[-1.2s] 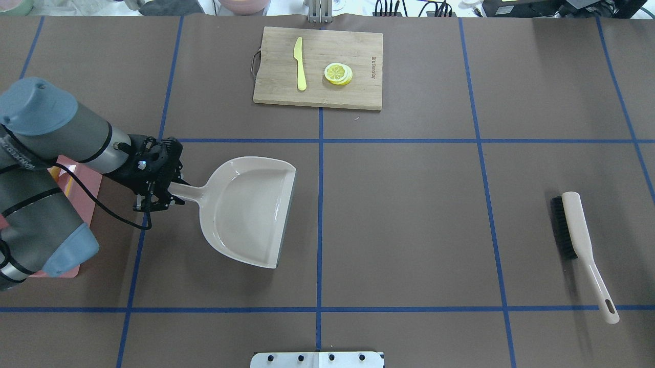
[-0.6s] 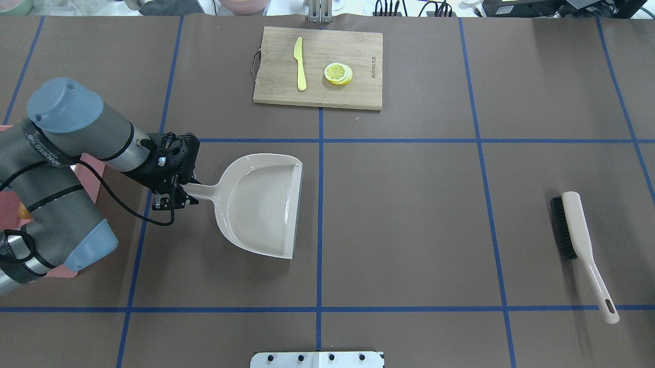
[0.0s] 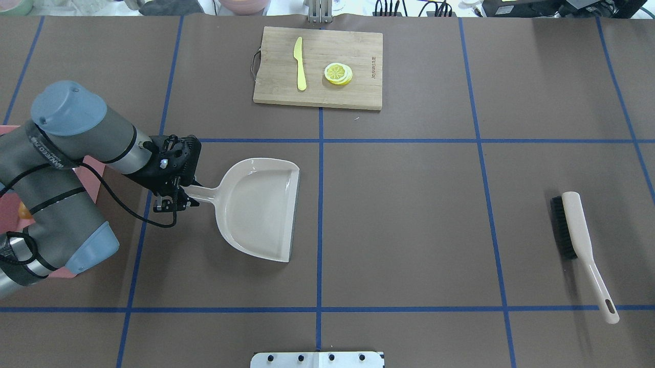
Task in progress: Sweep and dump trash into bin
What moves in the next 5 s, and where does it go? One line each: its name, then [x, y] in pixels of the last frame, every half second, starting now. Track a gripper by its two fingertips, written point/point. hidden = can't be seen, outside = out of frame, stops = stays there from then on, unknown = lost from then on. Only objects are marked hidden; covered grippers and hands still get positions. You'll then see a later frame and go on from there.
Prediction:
robot's left gripper: [198, 190]/[195, 204] [199, 188]/[194, 206] [183, 172]/[174, 210] [108, 143]/[109, 184] outside/[19, 174] outside outside outside outside outside outside

